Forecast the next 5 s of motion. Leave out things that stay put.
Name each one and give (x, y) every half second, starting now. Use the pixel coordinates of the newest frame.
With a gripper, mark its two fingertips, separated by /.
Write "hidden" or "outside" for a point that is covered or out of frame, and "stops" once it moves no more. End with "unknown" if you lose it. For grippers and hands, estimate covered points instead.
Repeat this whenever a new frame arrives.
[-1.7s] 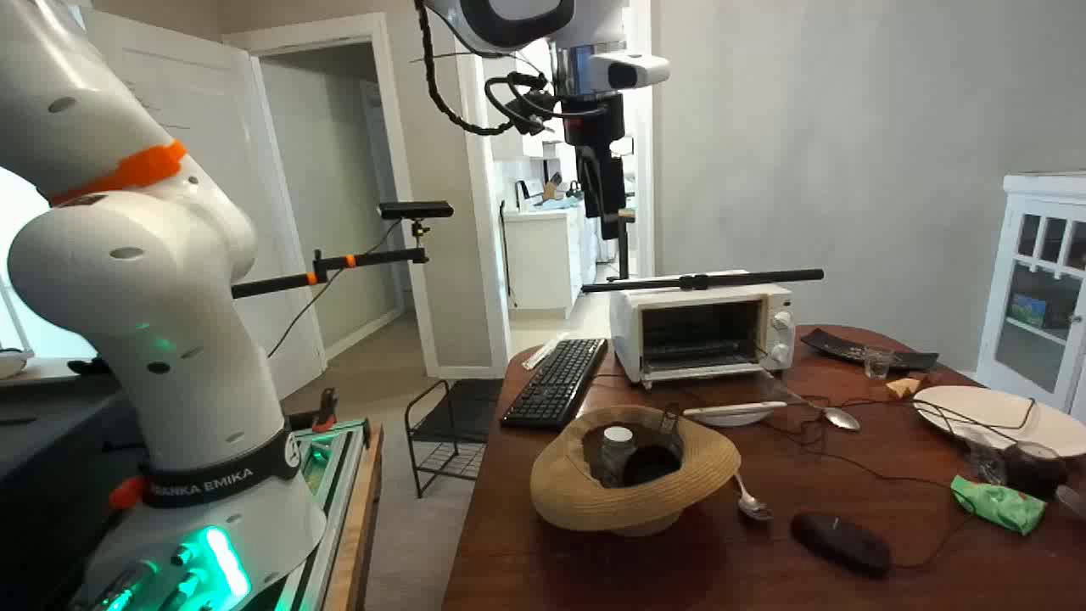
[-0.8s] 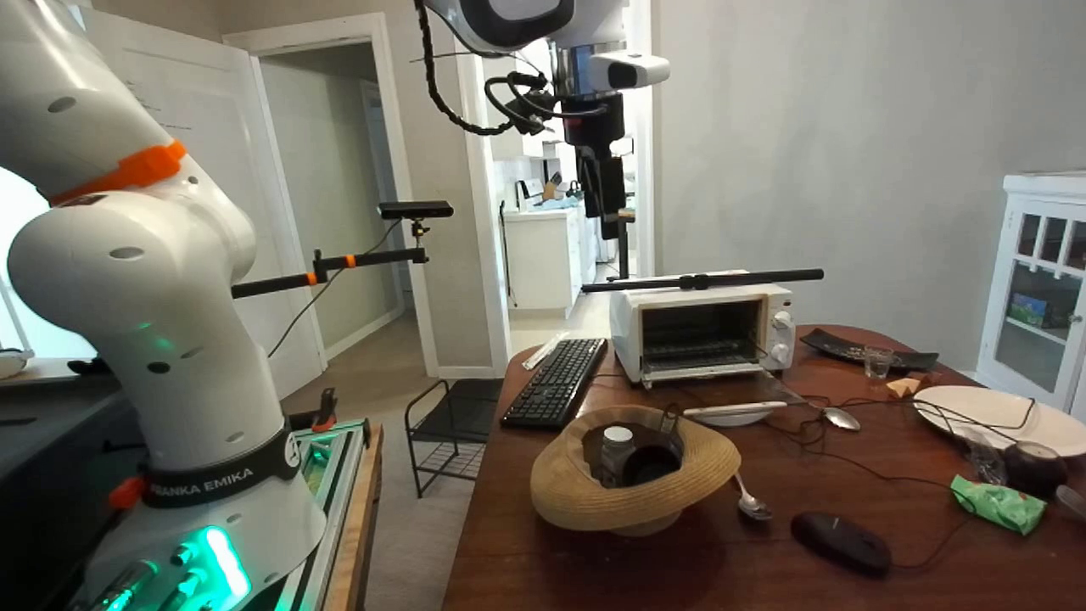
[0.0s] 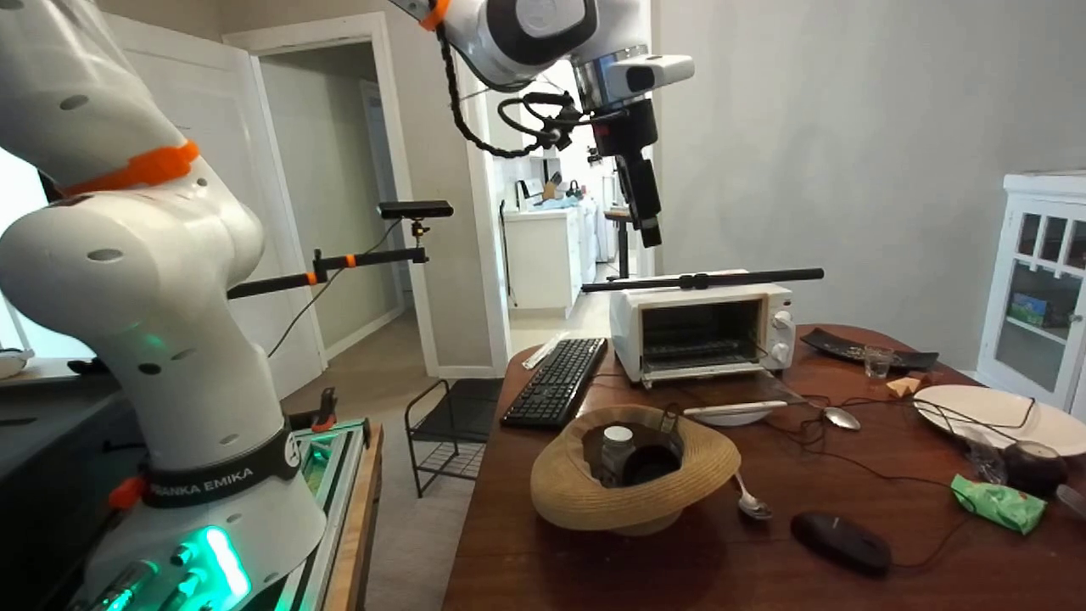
gripper: (654, 246)/(642, 231) (693, 298)/(692, 294) (648, 331)/(659, 343) (655, 368)/(668, 380) (665, 380)/(675, 391) (675, 391)/(683, 399) (679, 402)/(686, 411) (674, 401)/(682, 413) (672, 394)/(679, 407) (661, 397)/(670, 412) (648, 404)/(657, 420)

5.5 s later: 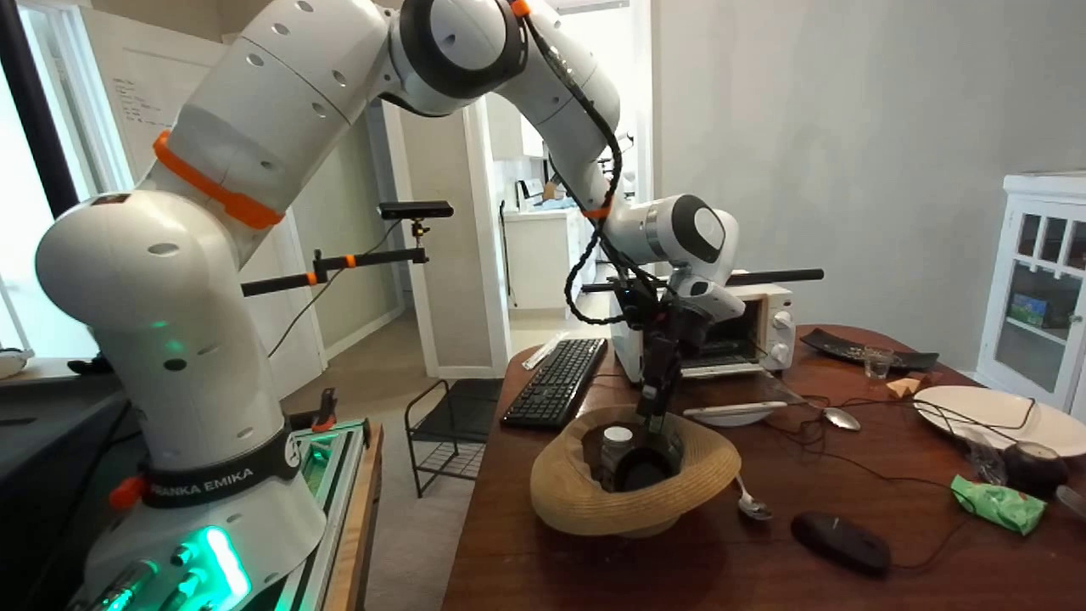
small black frying pan: (643, 463) (641, 462) (645, 455) (654, 422) (668, 367) (681, 311) (689, 304) (728, 313) (783, 317) (806, 321) (804, 322)
gripper: (646, 415)/(652, 427) (647, 424)/(649, 427) (648, 419)/(649, 420) (657, 391)/(657, 392) (678, 334)/(678, 336) (668, 271)/(667, 274) (669, 259)/(667, 261) (694, 275)/(692, 277) (748, 270)/(747, 274) (760, 290)/(759, 293) (761, 290)/(760, 293)

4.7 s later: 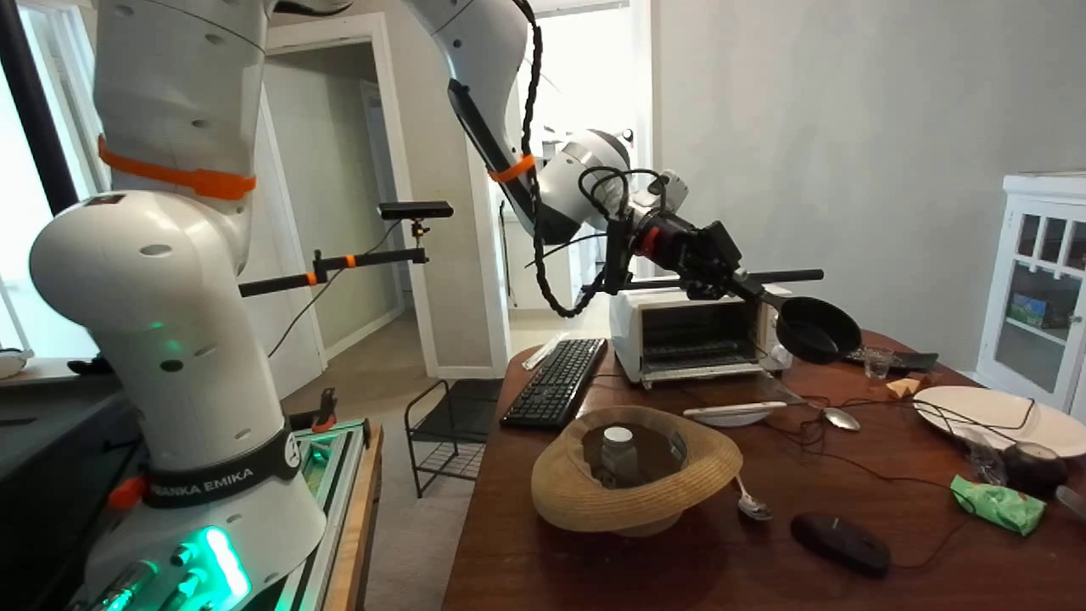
small black frying pan: (806, 322) (803, 321) (758, 331) (734, 335) (710, 329) (700, 331) stops
gripper: (761, 291)/(760, 294) (760, 290)/(759, 293) (730, 302)/(728, 305) (717, 307)/(715, 309) (708, 306)/(707, 309) (705, 307)/(704, 309) (705, 318)/(703, 320) (710, 315)/(709, 317) (712, 313)/(711, 315) (715, 312)/(713, 317) (720, 302)/(709, 329)

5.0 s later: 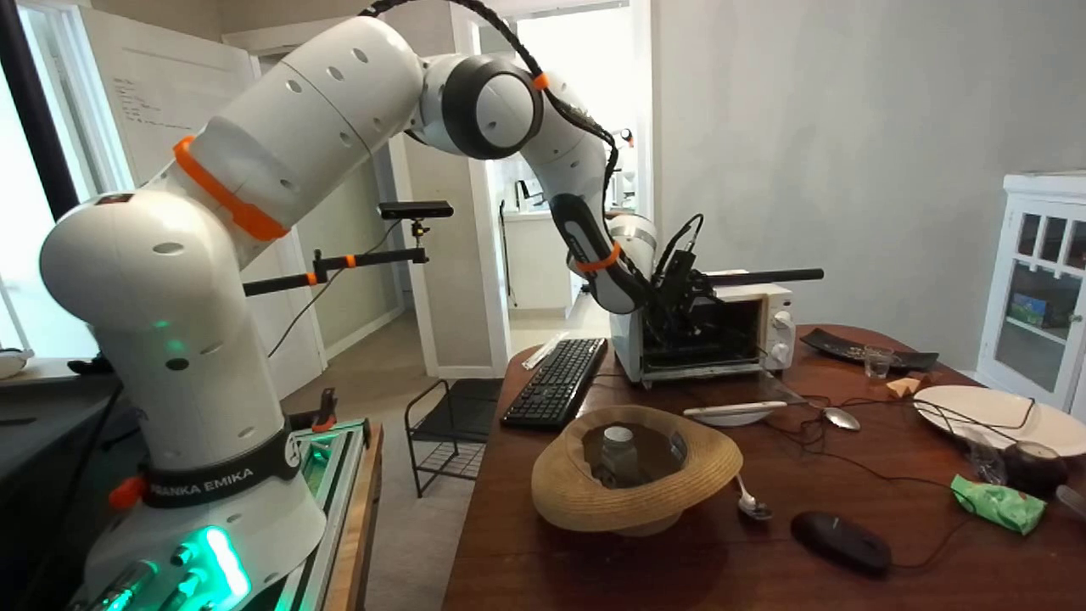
long black rod: (704, 280) (703, 280) (701, 281) (706, 304) (717, 352) (765, 410) (818, 457) stops
gripper: (720, 302)/(709, 329) (715, 295)/(693, 328) (697, 296)/(665, 319) (695, 305)/(657, 318) (726, 301)/(686, 316) (726, 303)/(686, 318) (727, 305)/(690, 317) (733, 315)/(699, 312) (748, 337)/(719, 318) (745, 341)/(717, 319) (728, 349)/(708, 322)

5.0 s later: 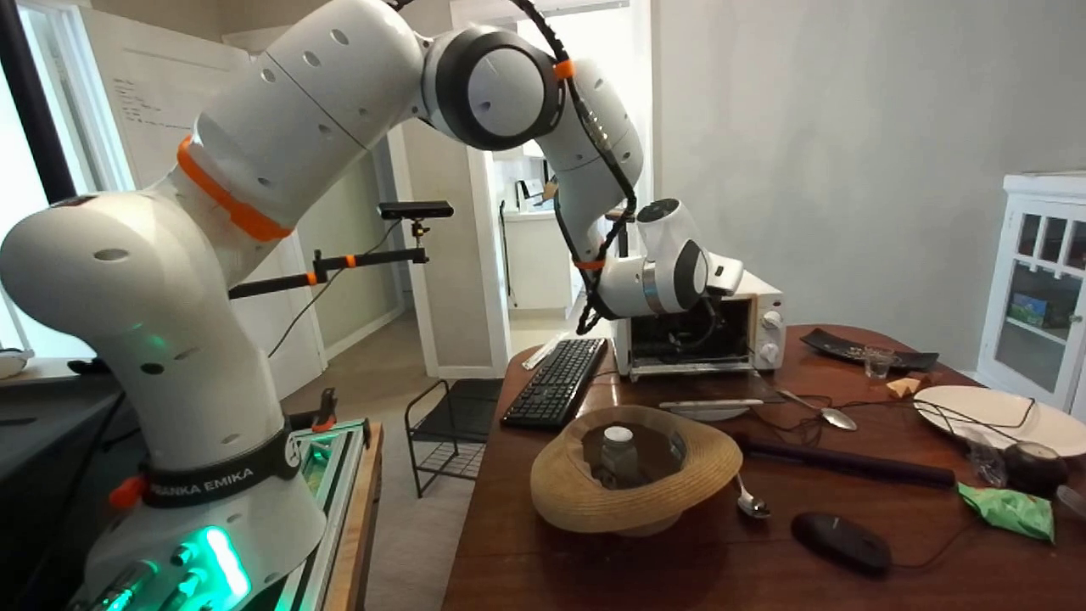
gripper: (728, 349)/(708, 322) (743, 350)/(723, 321) (731, 348)/(712, 320) (730, 356)/(717, 335) (728, 348)/(717, 334) (740, 355)/(719, 328) (738, 331)/(725, 314) (733, 325)/(733, 324) (746, 331)/(746, 330) (760, 310)/(760, 309) (735, 349)/(735, 349)

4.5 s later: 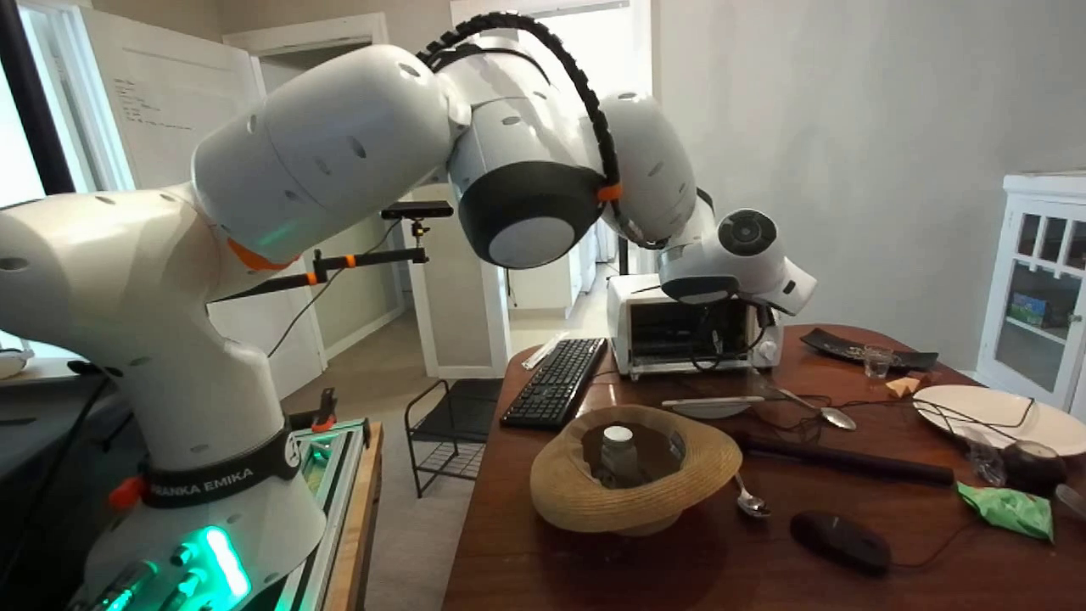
gripper: (761, 308)/(760, 307) (736, 348)/(736, 347) (737, 347)/(737, 346) (729, 340)/(729, 340) (727, 343)/(727, 343) (726, 349)/(726, 348) (715, 347)/(715, 347) (711, 340)/(711, 340) (734, 358)/(734, 358) (765, 375)/(765, 375) (754, 386)/(754, 386)

